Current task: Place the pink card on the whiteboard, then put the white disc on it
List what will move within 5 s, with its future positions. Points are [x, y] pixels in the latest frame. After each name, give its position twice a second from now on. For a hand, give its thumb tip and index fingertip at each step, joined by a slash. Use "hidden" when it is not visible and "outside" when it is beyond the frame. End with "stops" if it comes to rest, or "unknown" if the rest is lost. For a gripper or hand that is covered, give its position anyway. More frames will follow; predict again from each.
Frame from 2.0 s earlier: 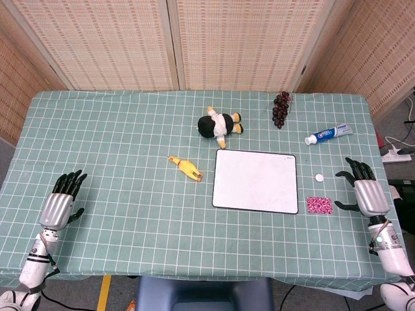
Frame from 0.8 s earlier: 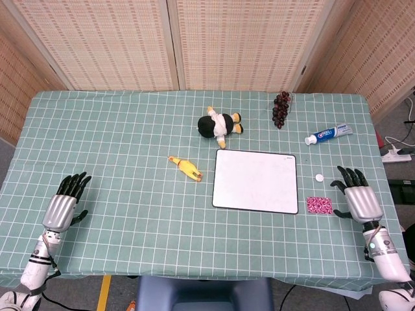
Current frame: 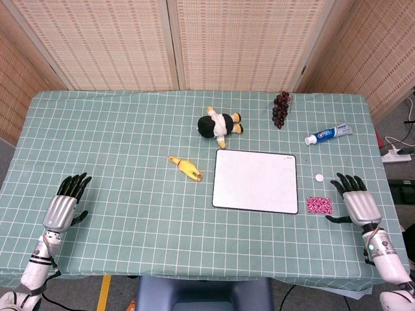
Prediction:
pink patterned card: [319, 205] [319, 205] [319, 205] [319, 205] [319, 205] [319, 205] [319, 205] [319, 205] [319, 206] [317, 205] [297, 190]
right robot hand: [326, 216]/[331, 181] [335, 220]/[327, 187] [331, 217]/[326, 190] [327, 216]/[326, 194] [326, 215]/[325, 194] [322, 216]/[322, 196] [324, 216]/[322, 195] [323, 216]/[322, 196] [323, 216]/[323, 197] [321, 214]/[321, 197] [302, 199]/[300, 182]

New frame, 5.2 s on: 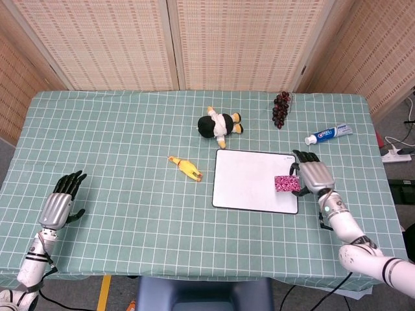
pink patterned card: [287, 183] [264, 179] [258, 181] stops
small white disc: hidden [319, 178] [319, 178] [319, 178] [319, 178] [319, 178] [319, 178] [319, 178] [319, 178] [319, 178] [309, 177]
right robot hand: [292, 192]/[290, 175] [269, 188]/[268, 172] [266, 188]/[263, 168] [298, 184]/[297, 164] [323, 184]/[324, 167] [324, 183]/[326, 170] [321, 182]/[323, 170] [319, 182]/[321, 171] [318, 183]/[320, 172] [317, 183]/[319, 173] [309, 183]/[308, 173]

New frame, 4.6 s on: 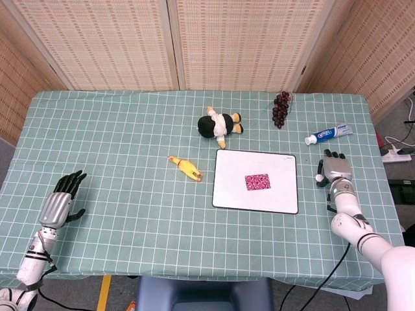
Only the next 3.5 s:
small white disc: [319, 178] [306, 176] [282, 175] [265, 183] [263, 180] stops
right robot hand: [317, 183]/[319, 174] [307, 183]/[306, 172] [281, 181]/[281, 170] [265, 189]/[263, 178] [264, 187]/[262, 176] [262, 187]/[259, 174] [265, 185]/[259, 164] [302, 181]/[305, 149]

